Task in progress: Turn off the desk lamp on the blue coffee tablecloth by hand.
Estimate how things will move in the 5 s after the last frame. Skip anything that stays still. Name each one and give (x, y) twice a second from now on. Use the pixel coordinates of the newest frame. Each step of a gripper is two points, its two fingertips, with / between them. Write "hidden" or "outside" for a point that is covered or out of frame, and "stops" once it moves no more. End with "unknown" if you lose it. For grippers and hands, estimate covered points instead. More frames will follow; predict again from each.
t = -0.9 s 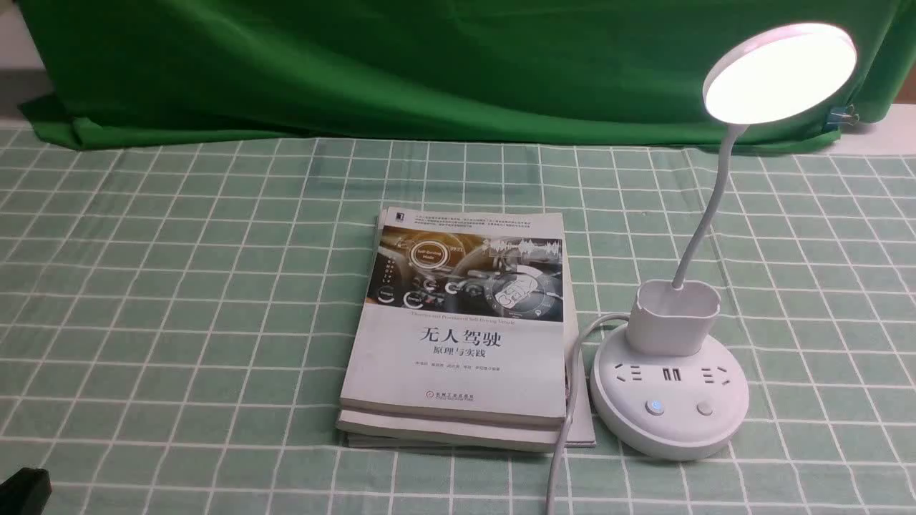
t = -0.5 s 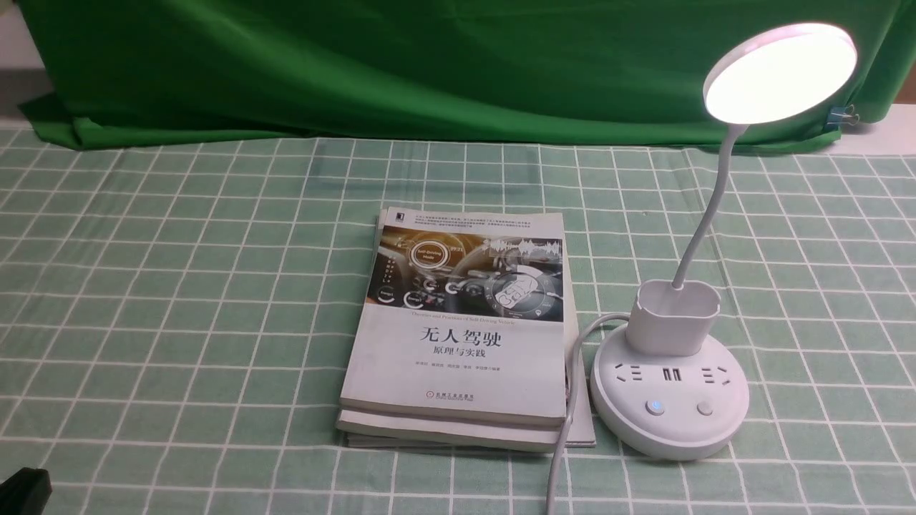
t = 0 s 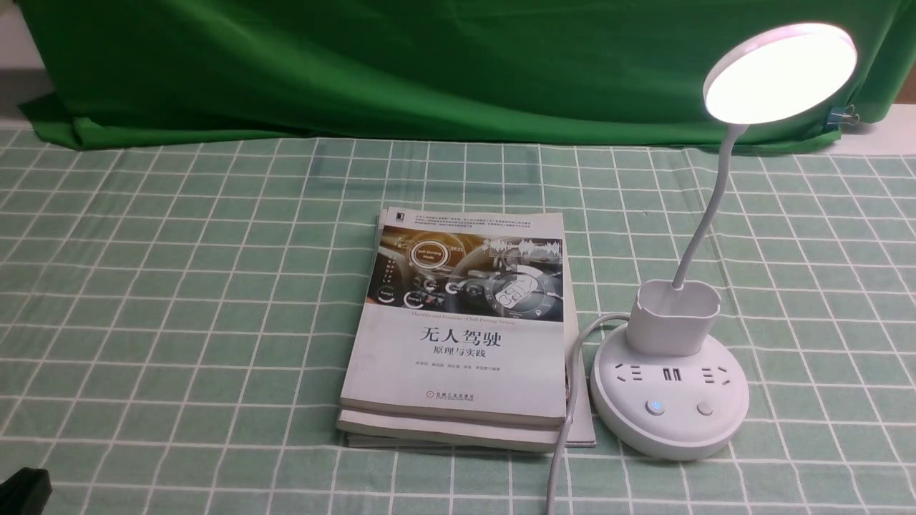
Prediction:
robot's right gripper: outside outside (894, 459)/(901, 458) (736, 415)/(740, 414) (710, 396)/(714, 395) (708, 405)/(712, 404) (700, 402)/(705, 401) (706, 377)/(710, 376) (702, 397)/(706, 396) (776, 383)/(781, 382) (856, 419)/(866, 418)

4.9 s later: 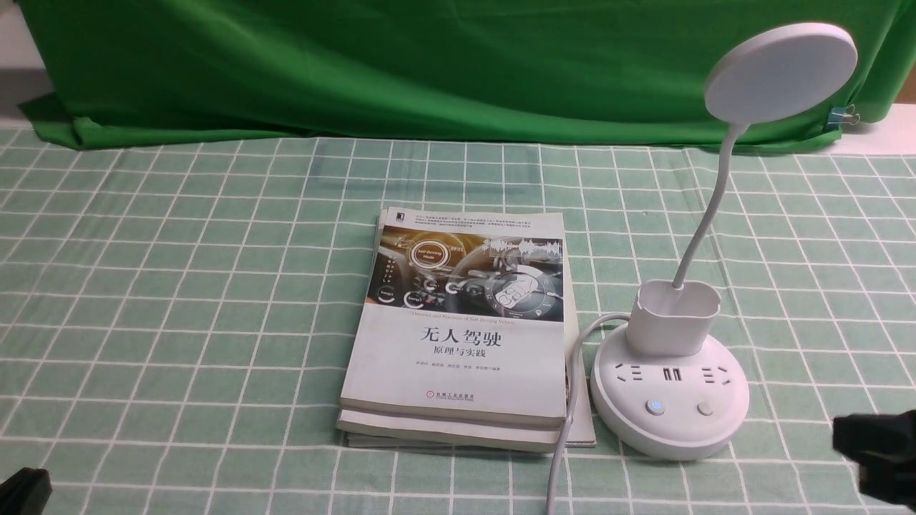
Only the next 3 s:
robot's right gripper: (838, 441)/(847, 440) outside outside outside stops

